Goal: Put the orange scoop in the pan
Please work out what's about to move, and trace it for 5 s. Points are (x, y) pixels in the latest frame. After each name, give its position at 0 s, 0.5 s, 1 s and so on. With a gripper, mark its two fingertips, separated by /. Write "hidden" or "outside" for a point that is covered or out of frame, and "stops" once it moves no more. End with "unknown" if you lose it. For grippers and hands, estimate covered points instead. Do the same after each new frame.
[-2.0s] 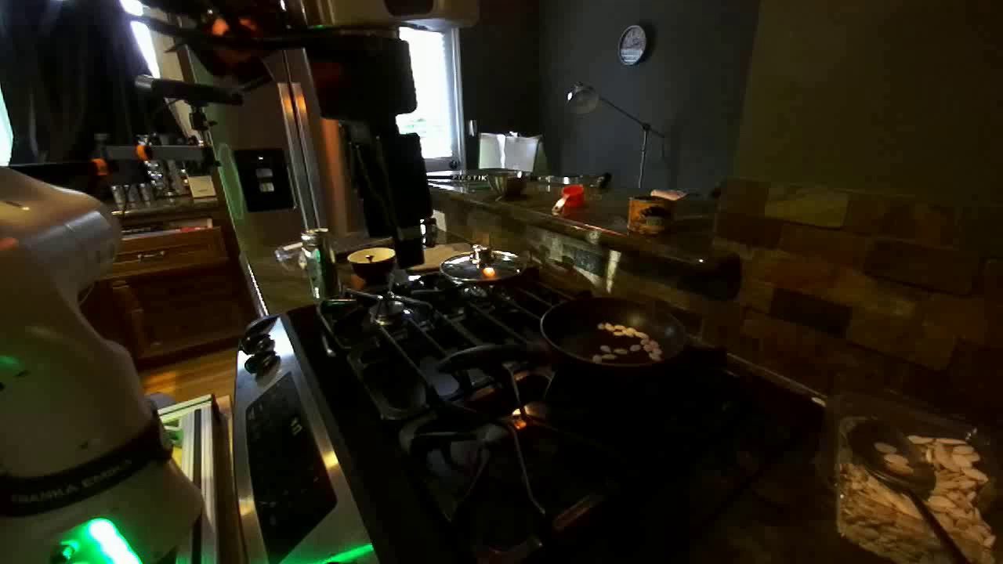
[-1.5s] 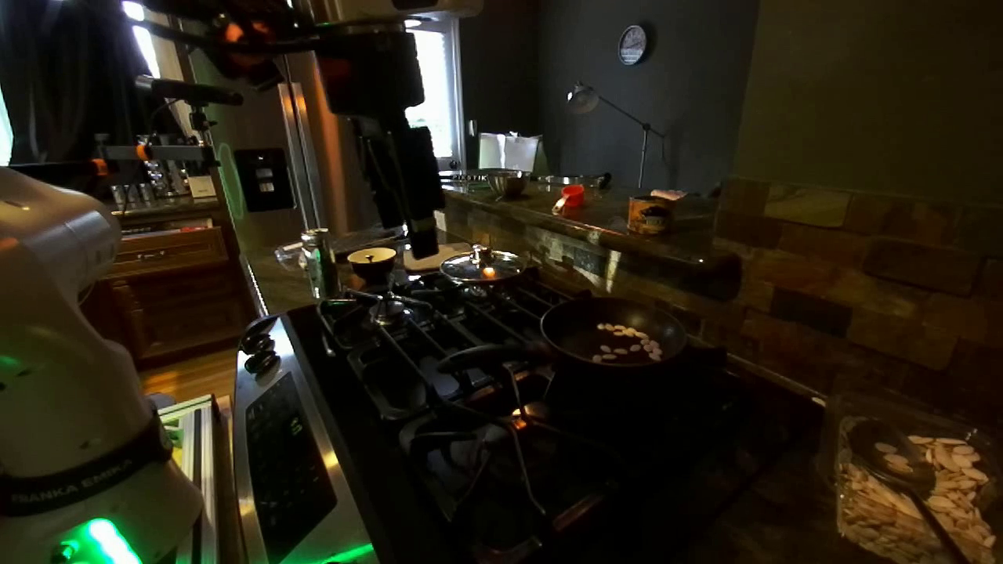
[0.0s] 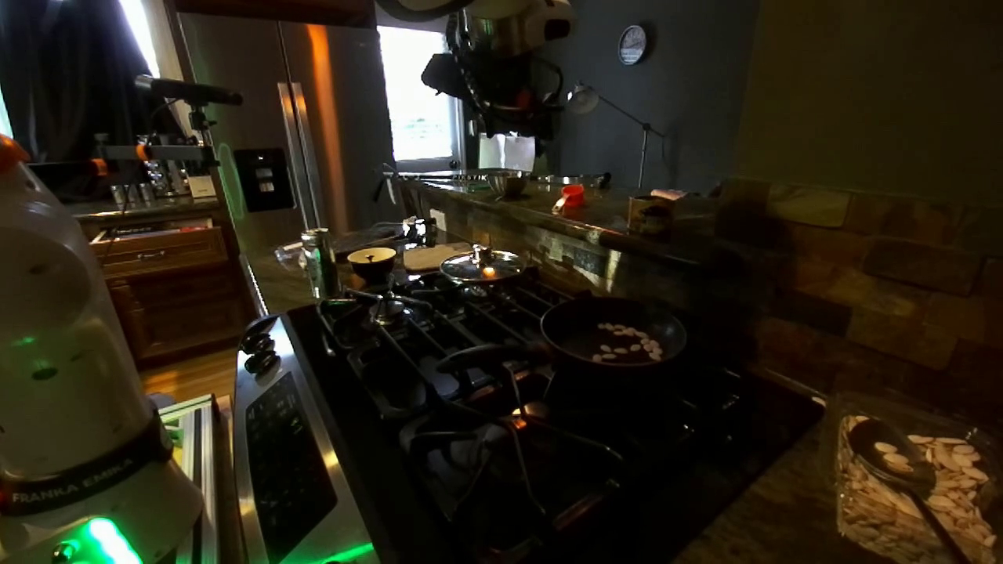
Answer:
gripper: (539, 155)/(494, 138) (559, 161)/(514, 154) (563, 170)/(525, 163) (573, 175)/(535, 166) (580, 199)/(545, 190) (578, 209)/(546, 199) (568, 203)/(554, 199) (564, 192)/(563, 191) (569, 188)/(568, 188) (575, 192)/(574, 192) (575, 200)/(574, 200)

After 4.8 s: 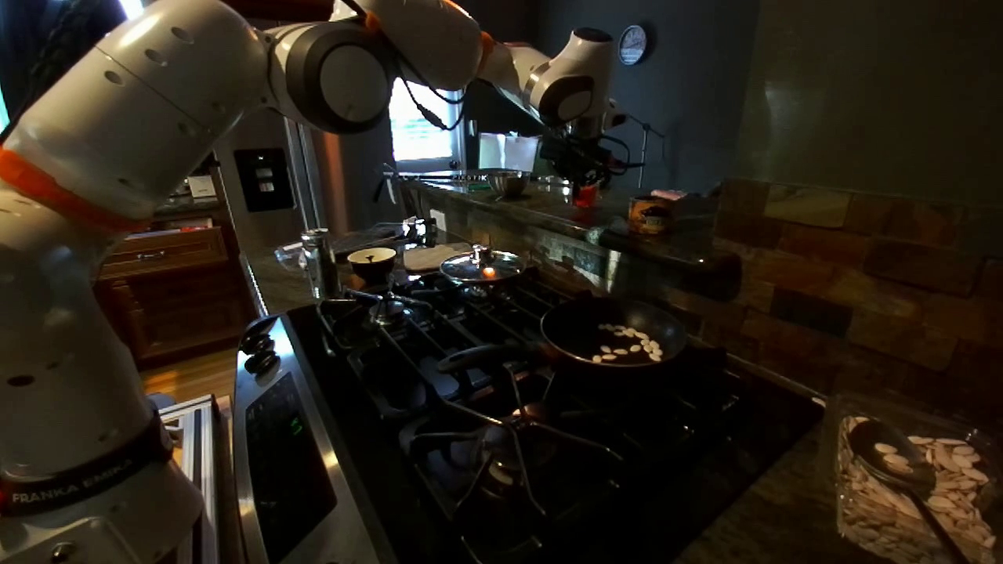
orange scoop: (583, 196) (582, 205) (583, 192) (587, 178) (593, 167) (603, 169) (631, 201) (649, 237) (645, 268) (629, 286) (610, 298)
gripper: (577, 196)/(577, 196) (573, 206)/(571, 205) (572, 209)/(570, 209) (562, 170)/(561, 170) (565, 170)/(564, 170) (579, 183)/(578, 182) (599, 201)/(597, 200) (608, 257)/(607, 256) (605, 259)/(604, 258) (571, 297)/(570, 295) (556, 310)/(554, 308)

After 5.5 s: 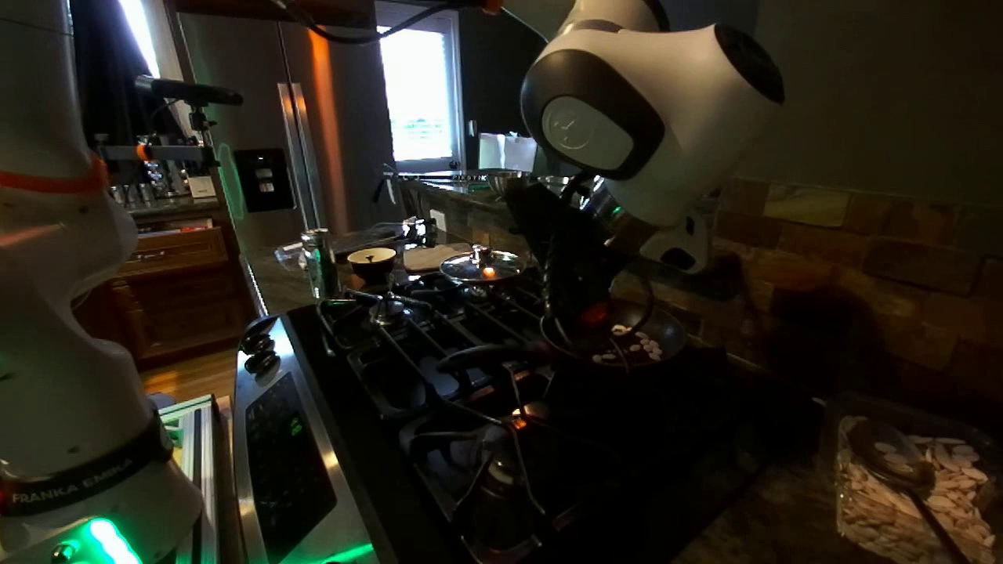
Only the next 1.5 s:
orange scoop: (589, 310) (603, 320) (617, 330) (630, 340)
gripper: (549, 306)/(548, 304) (562, 311)/(561, 309) (578, 324)/(577, 321) (614, 335)/(597, 298)

